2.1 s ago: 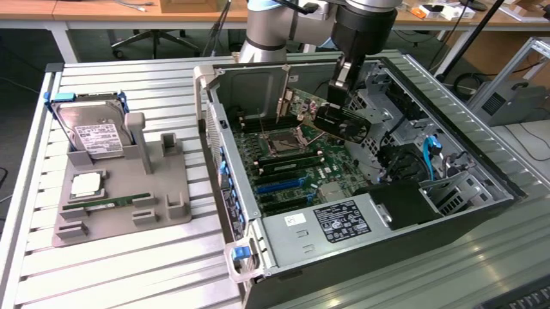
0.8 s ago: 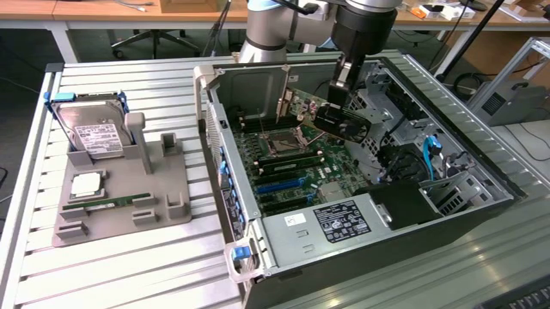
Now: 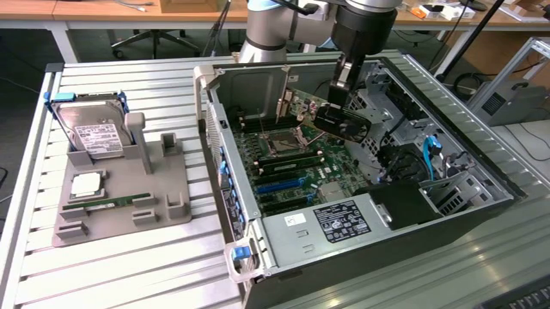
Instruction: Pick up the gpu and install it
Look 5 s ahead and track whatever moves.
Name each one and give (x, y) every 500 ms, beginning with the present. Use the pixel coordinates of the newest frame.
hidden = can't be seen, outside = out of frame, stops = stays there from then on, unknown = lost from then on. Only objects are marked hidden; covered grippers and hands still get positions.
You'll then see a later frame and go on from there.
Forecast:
black keyboard: (533, 302) (533, 302) (533, 302) (533, 302) (533, 302) (533, 302) (533, 302) (533, 302) (529, 299) (521, 292) (519, 290)

